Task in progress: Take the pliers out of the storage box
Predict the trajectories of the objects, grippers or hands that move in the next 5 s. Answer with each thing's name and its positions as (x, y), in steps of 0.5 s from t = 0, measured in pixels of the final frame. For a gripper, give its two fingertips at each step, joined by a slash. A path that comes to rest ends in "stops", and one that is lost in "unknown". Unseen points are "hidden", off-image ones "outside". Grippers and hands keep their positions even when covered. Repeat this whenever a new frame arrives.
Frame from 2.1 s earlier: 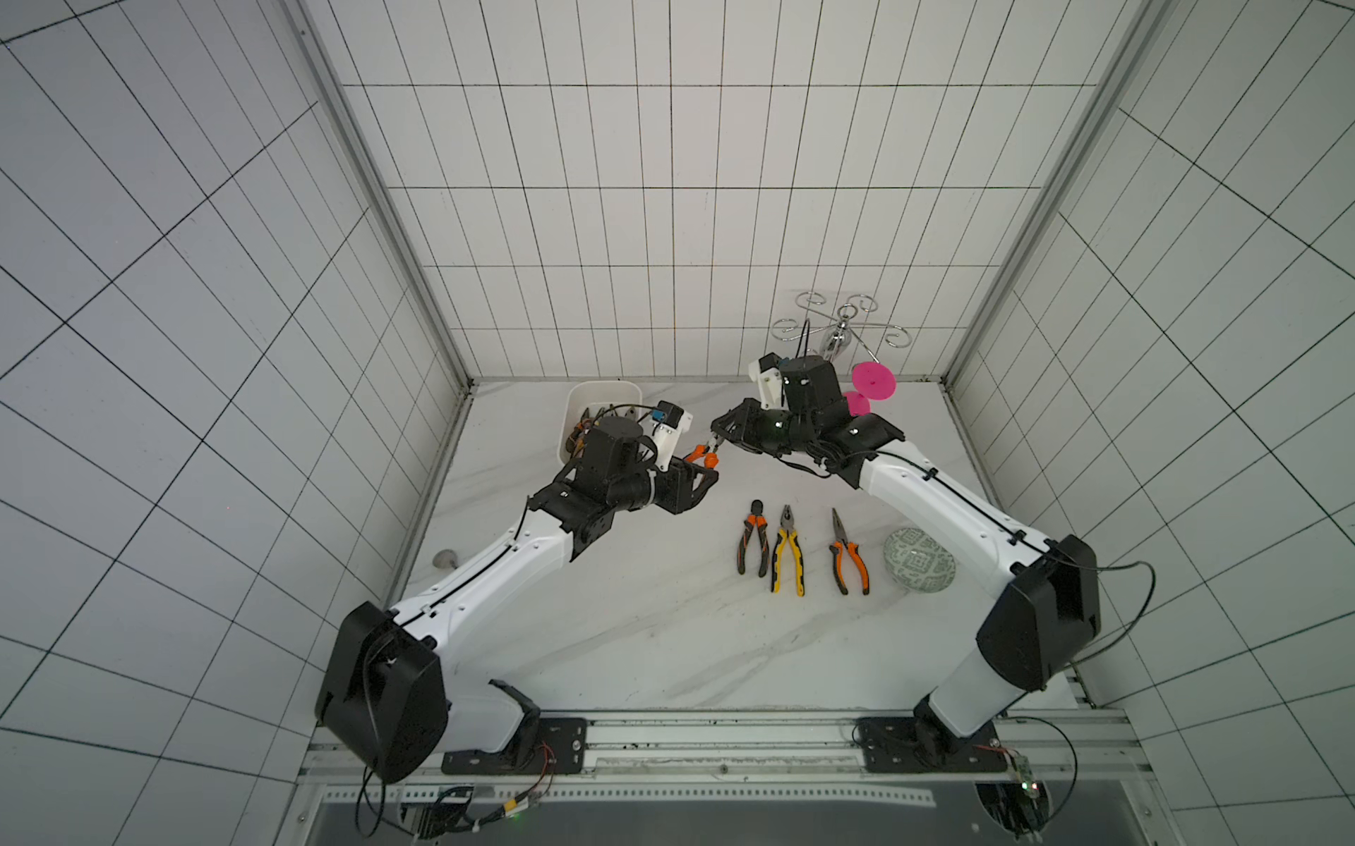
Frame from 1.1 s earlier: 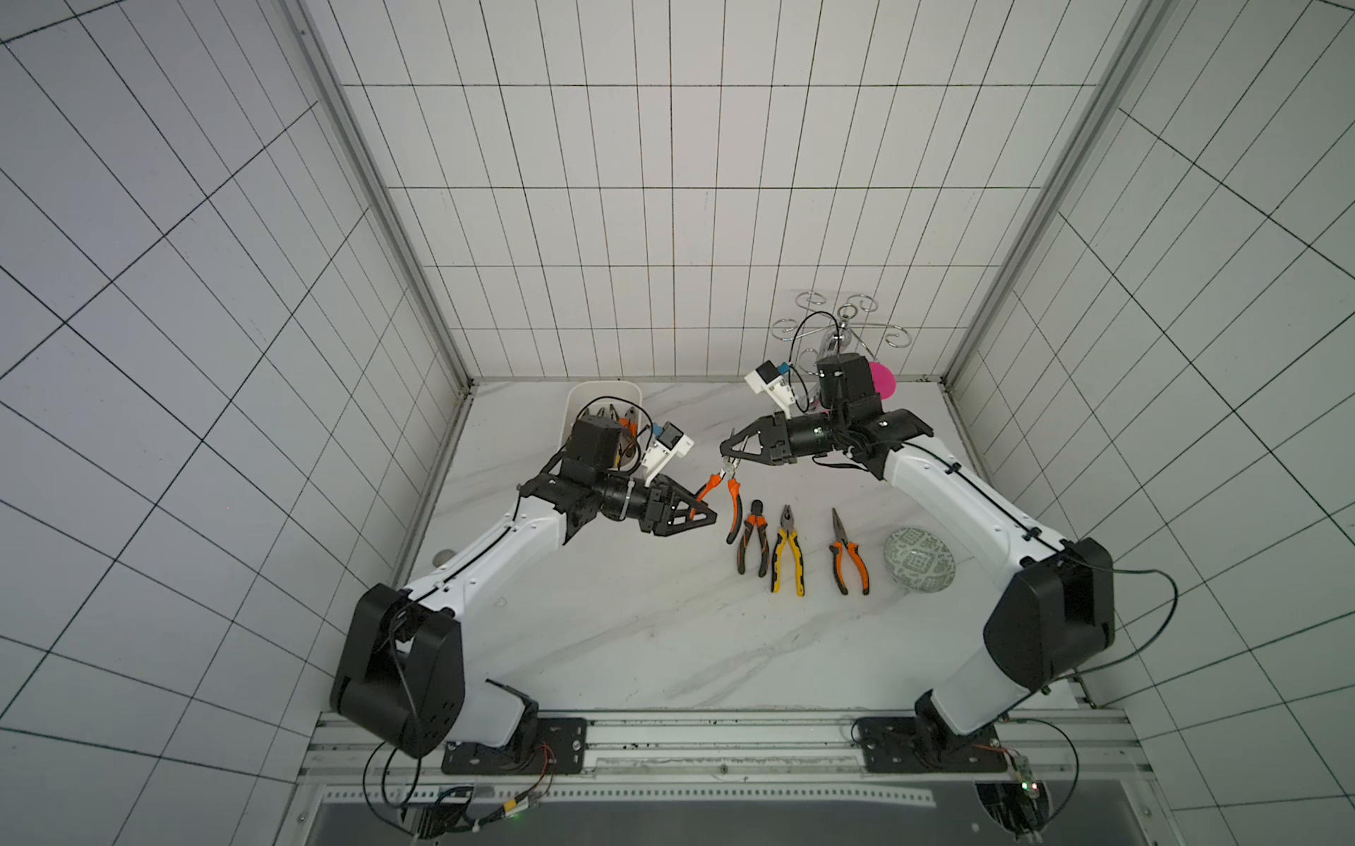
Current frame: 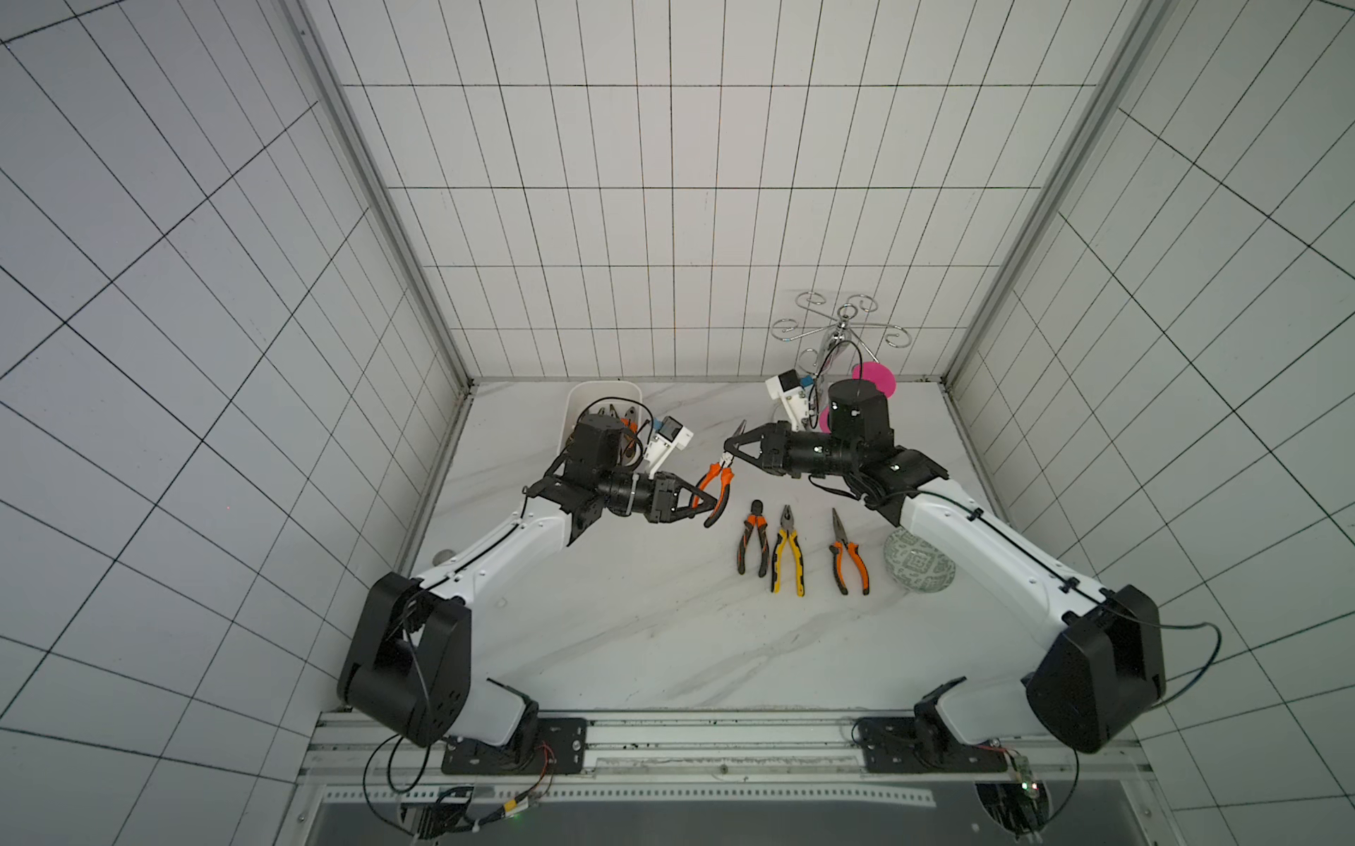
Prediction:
orange-handled pliers: (720, 482) (722, 514) (722, 537) stops
robot's left gripper: (714, 503)/(715, 503) (670, 494)/(694, 515) (633, 503)/(668, 540) (633, 507)/(668, 544) (629, 499)/(667, 529) (594, 475)/(642, 478) (590, 450)/(622, 445) (583, 437)/(601, 435) (590, 434)/(602, 431) stops
robot's right gripper: (725, 445)/(727, 447) (724, 480)/(727, 481) (721, 510)/(724, 511) (717, 507)/(720, 508) (720, 499)/(734, 503) (732, 474)/(760, 477) (736, 495)/(774, 489) (731, 480)/(768, 474) (729, 472)/(764, 466) (732, 470)/(767, 465) (723, 446)/(754, 449)

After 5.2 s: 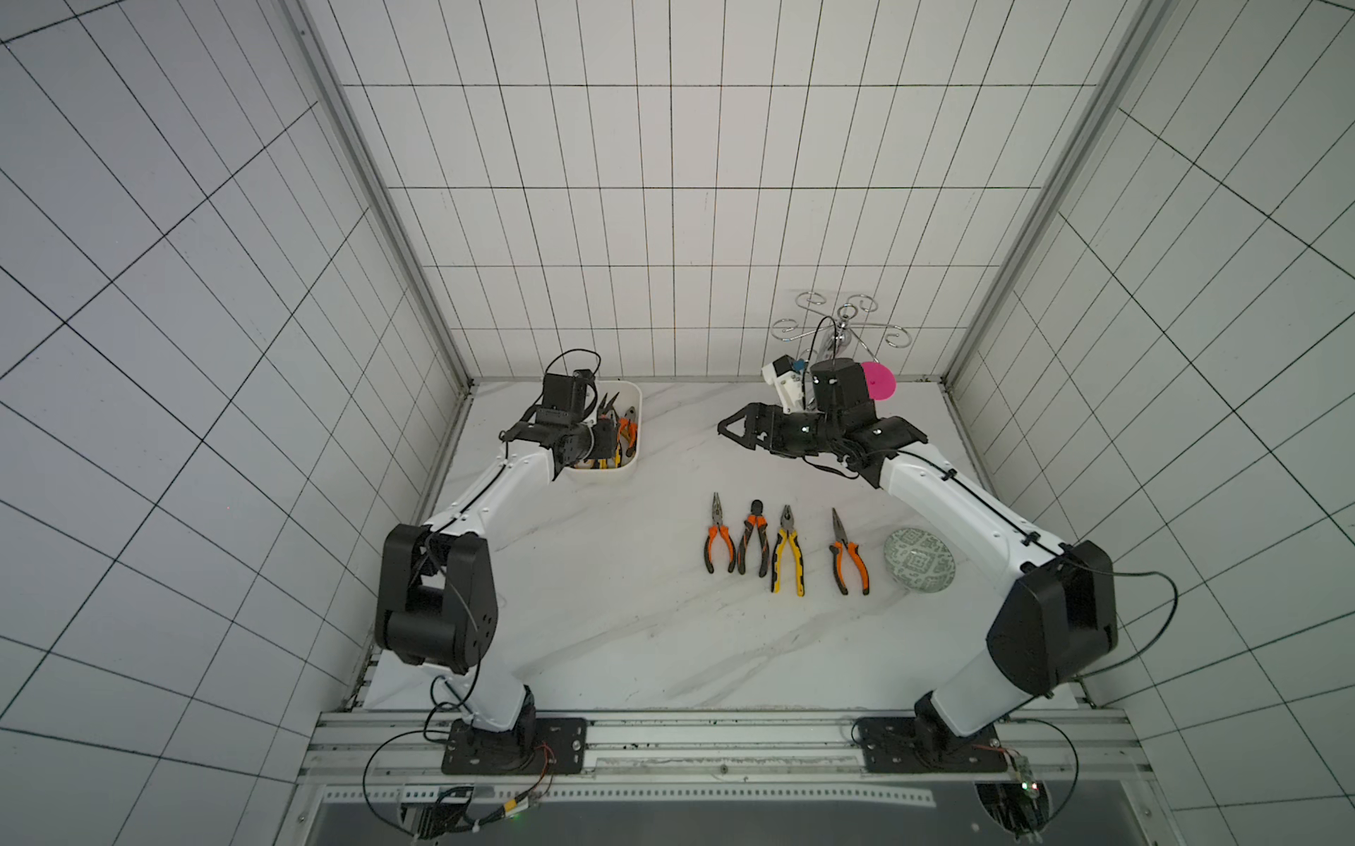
black and orange long-nose pliers: (599, 421) (661, 440) (688, 451) (697, 453) (694, 470) (691, 480) (688, 481) (687, 465) (687, 453) (690, 460) (690, 489)
robot's left gripper: (605, 438)/(607, 438) (659, 461)/(660, 461) (693, 468)/(695, 469) (682, 458)/(705, 473) (621, 453)/(663, 470) (653, 496)/(667, 507) (663, 498)/(664, 499) (671, 477)/(672, 478) (672, 478)/(673, 478) (674, 480)/(675, 480) (635, 471)/(678, 491)
robot's right gripper: (719, 427)/(747, 435) (698, 419)/(723, 430) (688, 433)/(708, 443) (693, 437)/(699, 440) (695, 459)/(699, 460) (688, 477)/(691, 478) (690, 463)/(700, 465) (702, 436)/(714, 441) (691, 440)/(703, 445) (685, 439)/(689, 442) (692, 450)/(697, 452)

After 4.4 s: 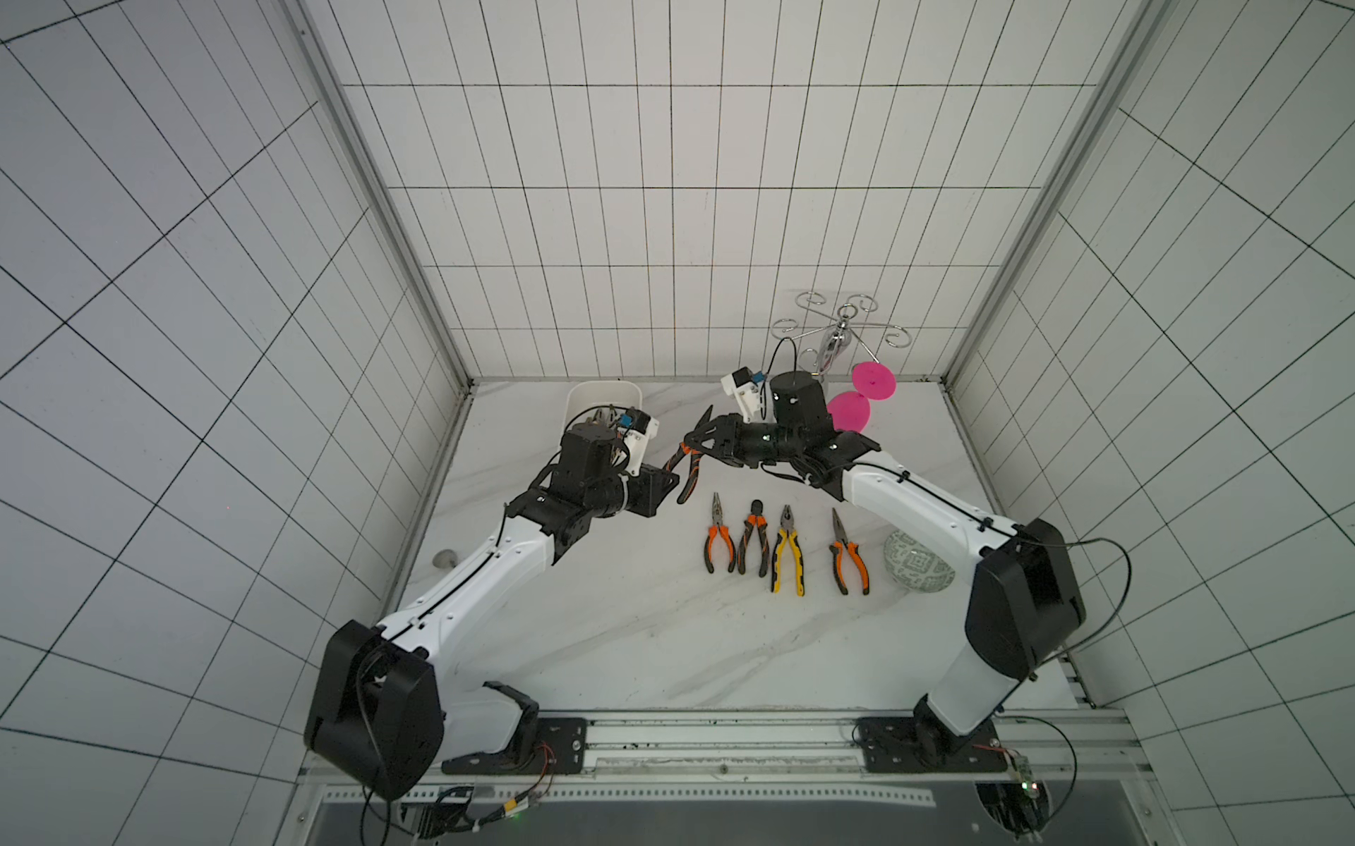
black and orange long-nose pliers: (690, 453) (690, 481) (690, 510) (686, 531) stops
robot's left gripper: (674, 479)/(675, 479) (650, 470)/(685, 482) (604, 471)/(652, 496) (606, 476)/(653, 500) (609, 479)/(655, 501) (596, 471)/(644, 475) (583, 445)/(618, 439) (582, 444)/(601, 442) (583, 452)/(594, 452) (588, 453)/(589, 453) (589, 431)/(590, 431)
robot's right gripper: (686, 438)/(694, 442) (691, 444)/(696, 446) (685, 496)/(690, 497) (680, 519)/(685, 521) (684, 512)/(698, 515) (693, 494)/(722, 492) (711, 496)/(747, 486) (721, 493)/(756, 485) (733, 484)/(768, 480) (732, 485)/(766, 481) (729, 474)/(762, 475)

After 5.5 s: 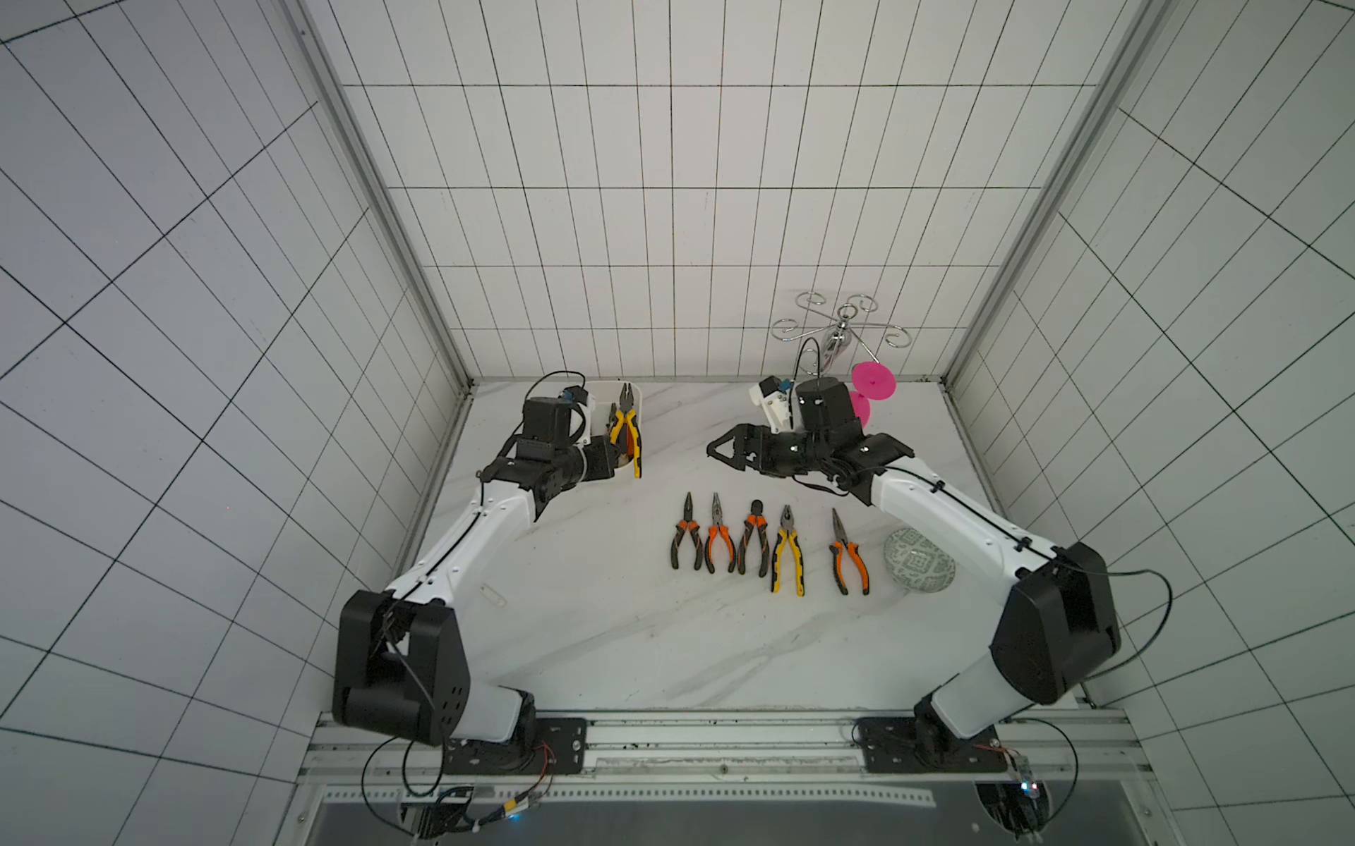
yellow and black combination pliers: (625, 431) (661, 455) (658, 454) (656, 453) (656, 467) (655, 485) (648, 510) (646, 523) stops
robot's left gripper: (615, 452)/(616, 452) (650, 480)/(651, 480) (649, 480)/(650, 480) (650, 480)/(650, 480) (636, 477)/(658, 474) (592, 477)/(641, 480) (567, 488)/(622, 487) (560, 495)/(614, 489) (561, 490)/(613, 481) (573, 457)/(614, 450) (585, 452)/(619, 450)
robot's right gripper: (707, 450)/(735, 457) (677, 447)/(694, 454) (660, 454)/(673, 460) (662, 459)/(667, 462) (661, 464)/(665, 466) (658, 480)/(663, 483) (655, 508)/(660, 511) (651, 524)/(660, 531) (653, 505)/(680, 516) (678, 515)/(717, 514) (715, 461)/(750, 464)

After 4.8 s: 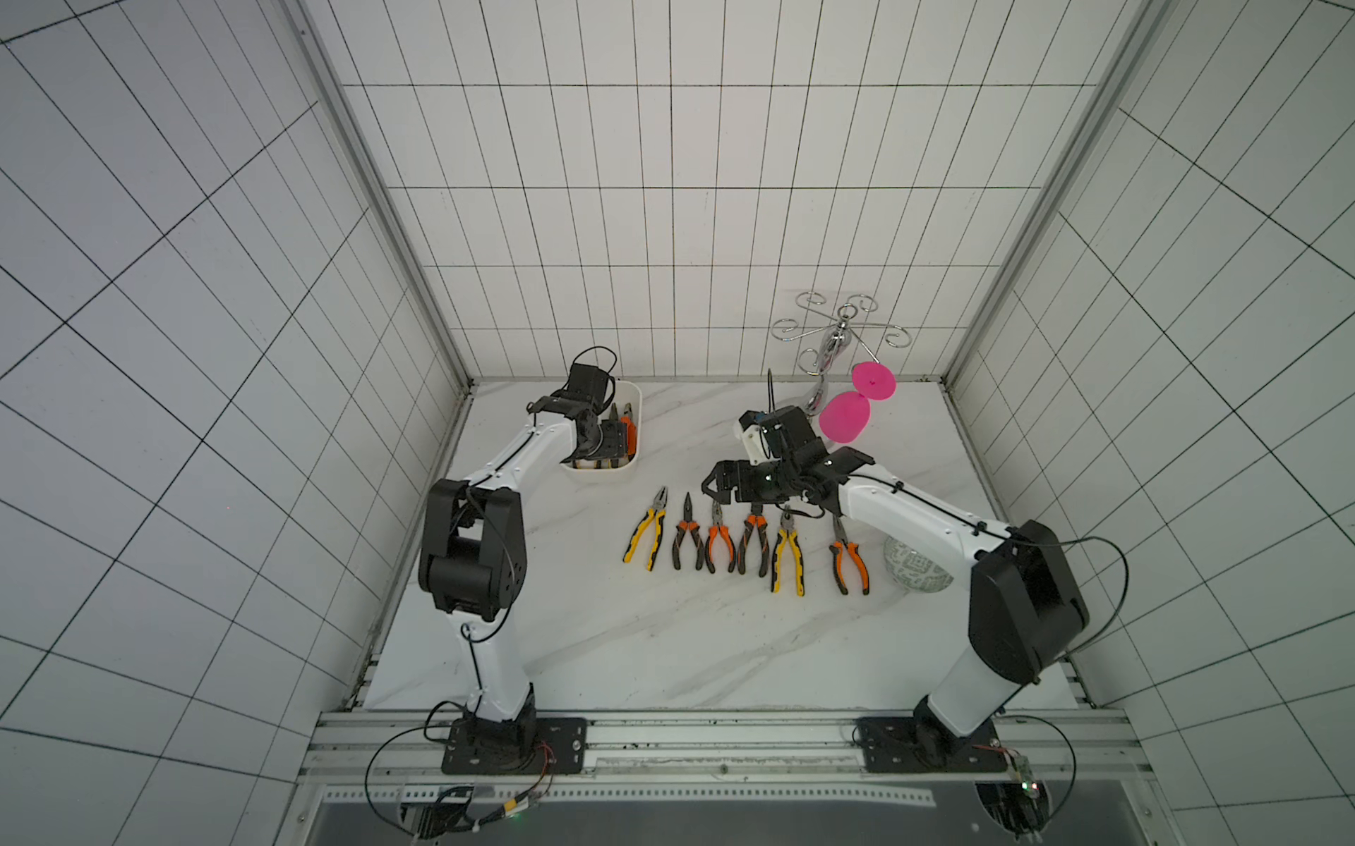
yellow and black pliers: (612, 438) (612, 438) (611, 439) (607, 440) (601, 439) (598, 436) (619, 434) (642, 450) (637, 541) (618, 573) (618, 574)
robot's left gripper: (578, 451)/(616, 448) (594, 451)/(617, 451) (601, 460)/(611, 460) (608, 462)/(609, 462) (598, 453)/(598, 453) (594, 449)/(594, 449) (593, 437)/(593, 437) (626, 449)/(626, 449) (641, 438)/(642, 438) (588, 478)/(638, 481) (600, 529)/(638, 562)
robot's right gripper: (703, 487)/(740, 488) (717, 461)/(750, 463) (712, 460)/(743, 460) (714, 453)/(745, 452) (715, 453)/(745, 452) (714, 453)/(744, 453) (704, 446)/(732, 450) (664, 442)/(689, 452) (655, 442)/(680, 456) (689, 459)/(720, 466) (712, 493)/(746, 491)

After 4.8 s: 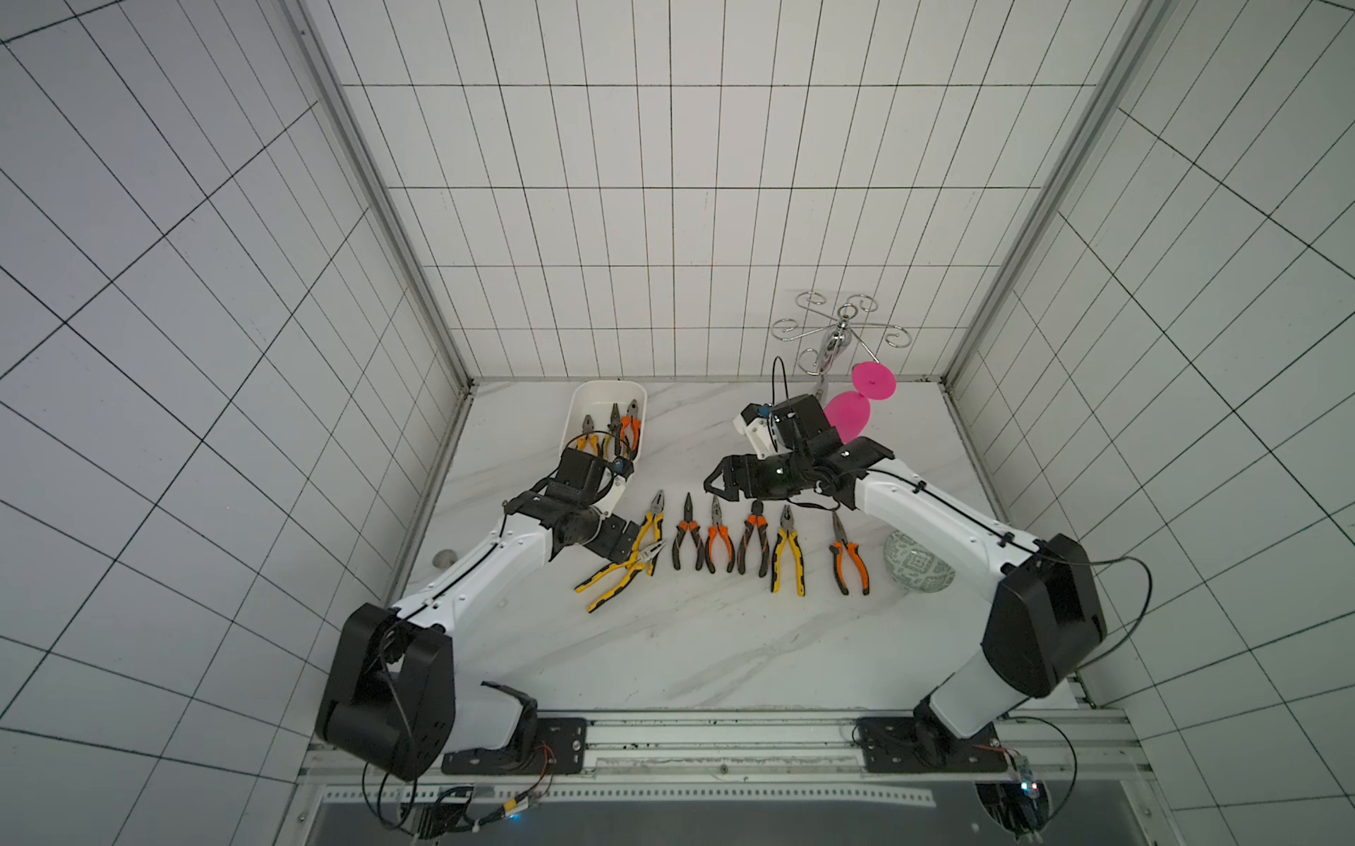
yellow and black pliers: (618, 573) (617, 574) (616, 575) (598, 565) (590, 555) (599, 547) (608, 539) stops
robot's left gripper: (590, 516)/(633, 541) (603, 552)/(630, 584) (614, 566)/(627, 583) (609, 564)/(624, 580) (592, 545)/(612, 553) (601, 536)/(622, 541) (576, 517)/(627, 523) (557, 461)/(606, 456) (581, 444)/(609, 440) (611, 442)/(628, 441) (620, 450)/(621, 450)
robot's right gripper: (706, 486)/(740, 486) (721, 496)/(755, 495) (724, 494)/(758, 493) (724, 493)/(757, 493) (722, 492)/(756, 492) (720, 493)/(753, 494) (717, 482)/(751, 482) (708, 464)/(743, 459) (703, 454)/(738, 445) (714, 454)/(749, 445) (723, 448)/(758, 442)

